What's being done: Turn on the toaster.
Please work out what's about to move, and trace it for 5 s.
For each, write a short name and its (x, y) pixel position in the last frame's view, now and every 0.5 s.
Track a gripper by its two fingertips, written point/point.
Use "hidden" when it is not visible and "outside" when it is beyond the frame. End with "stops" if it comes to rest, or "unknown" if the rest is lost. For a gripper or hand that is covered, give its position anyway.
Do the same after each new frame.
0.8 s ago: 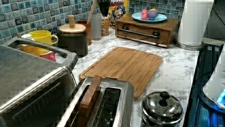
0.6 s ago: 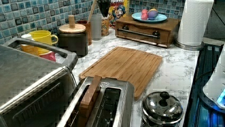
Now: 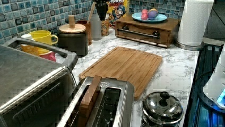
brown wooden toast slice: (89, 101) (89, 101) (89, 101) (89, 101) (89, 101) (89, 101) (89, 101) (89, 105) (89, 108) (88, 110) (87, 111)
black robot gripper: (102, 20)/(103, 19) (97, 29)/(98, 27) (100, 40)/(101, 38) (104, 49)/(104, 48) (111, 60)/(112, 58) (116, 68)/(117, 66) (115, 70)/(116, 68) (113, 79)/(113, 77) (110, 88)/(110, 86) (108, 92)/(109, 90) (107, 93)/(107, 91)

